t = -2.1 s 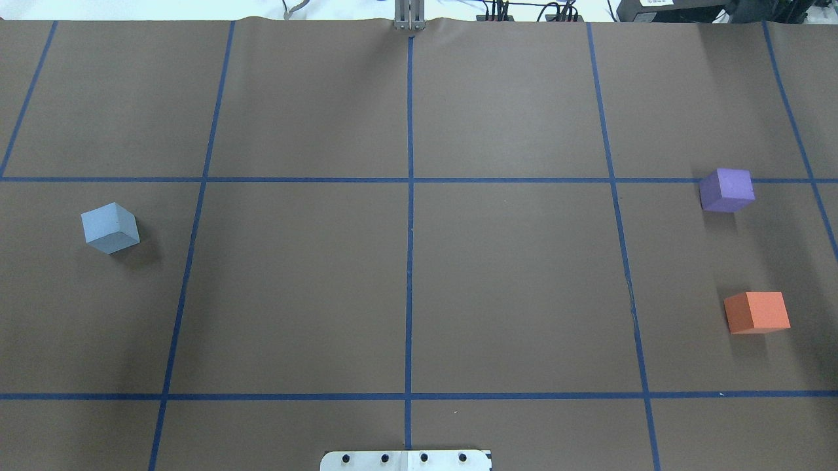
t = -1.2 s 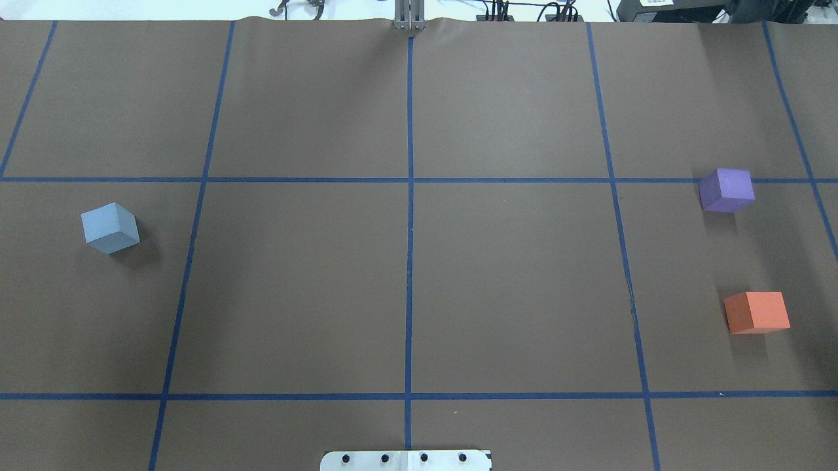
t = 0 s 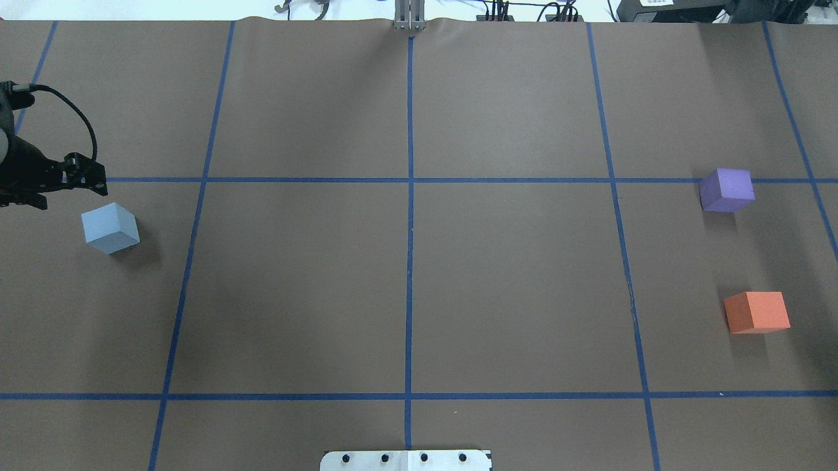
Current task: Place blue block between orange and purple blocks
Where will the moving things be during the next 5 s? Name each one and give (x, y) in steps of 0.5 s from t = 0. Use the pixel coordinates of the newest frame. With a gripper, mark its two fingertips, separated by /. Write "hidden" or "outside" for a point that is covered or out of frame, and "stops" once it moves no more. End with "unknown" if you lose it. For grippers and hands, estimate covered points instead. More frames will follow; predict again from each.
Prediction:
light blue block: (110, 228) (110, 228) (110, 228) (108, 230) (103, 227) (107, 206) (185, 197) (314, 218) (370, 233) (415, 247) (416, 247)
robot's left gripper: (45, 201)/(101, 190) (74, 214)/(125, 203) (74, 230)/(125, 219) (81, 239)/(126, 230) (92, 238)/(121, 232) (79, 218)/(112, 211) (159, 180)/(194, 172) (300, 221)/(334, 217) (390, 242)/(421, 241) (402, 252)/(430, 251) (397, 251)/(435, 250)
robot's right gripper: outside outside outside outside outside outside outside outside outside outside (817, 85)/outside

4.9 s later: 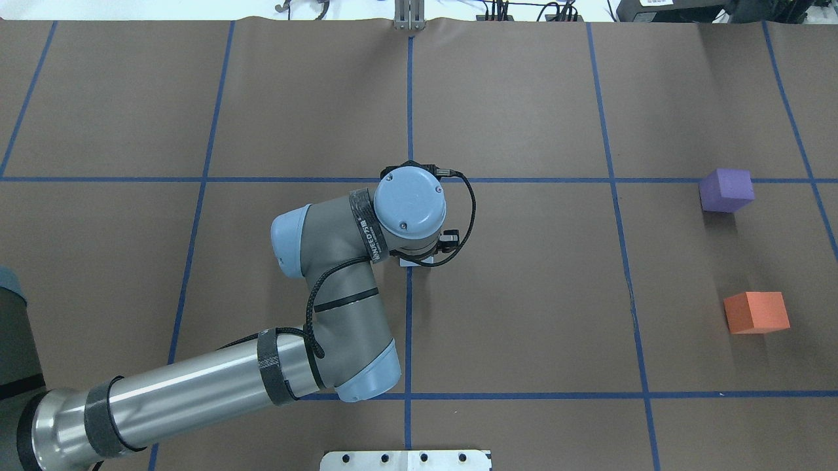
light blue block: (416, 247) (416, 247) (416, 247) (416, 247) (416, 247) (416, 247) (416, 247) (416, 247) (418, 241) (457, 219) (607, 181)
robot's left gripper: (399, 251)/(432, 250) (400, 245)/(450, 242) (383, 212)/(435, 203) (281, 178)/(336, 168) (148, 163)/(207, 160) (15, 143)/(77, 152) outside/(54, 155) outside/(50, 158) outside/(50, 158) outside/(39, 160) outside
robot's right gripper: (831, 94)/outside (709, 65)/(776, 78) (594, 91)/(665, 105) (470, 142)/(540, 150) (401, 183)/(461, 186) (380, 206)/(433, 206) (388, 232)/(437, 229) (394, 245)/(442, 241) (402, 248)/(434, 246) (420, 215)/(452, 214) (573, 150)/(608, 149)

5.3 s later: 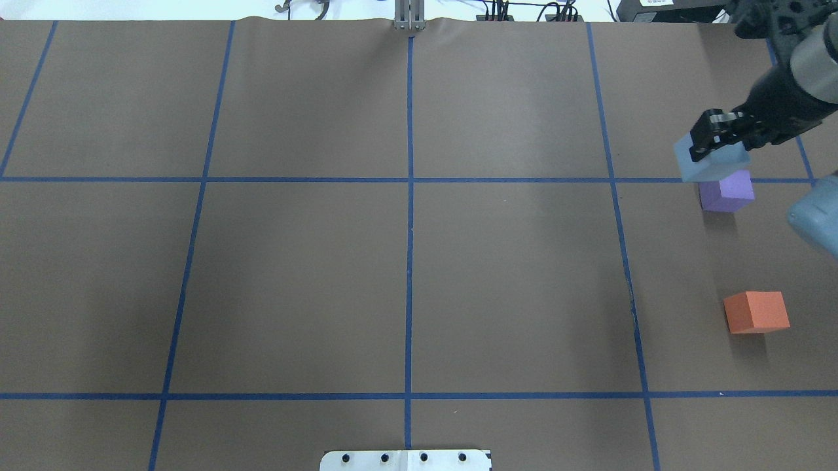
light blue block: (711, 156) (768, 190) (774, 213) (756, 231) (749, 241) (746, 247) (742, 249) stops
robot's right gripper: (694, 154)/(729, 152) (773, 193)/(807, 189) (767, 213)/(798, 210) (744, 234)/(775, 231) (741, 244)/(771, 242) (730, 249)/(760, 246) (727, 251)/(757, 248) (724, 252)/(767, 247) (733, 236)/(785, 231) (822, 180)/outside outside

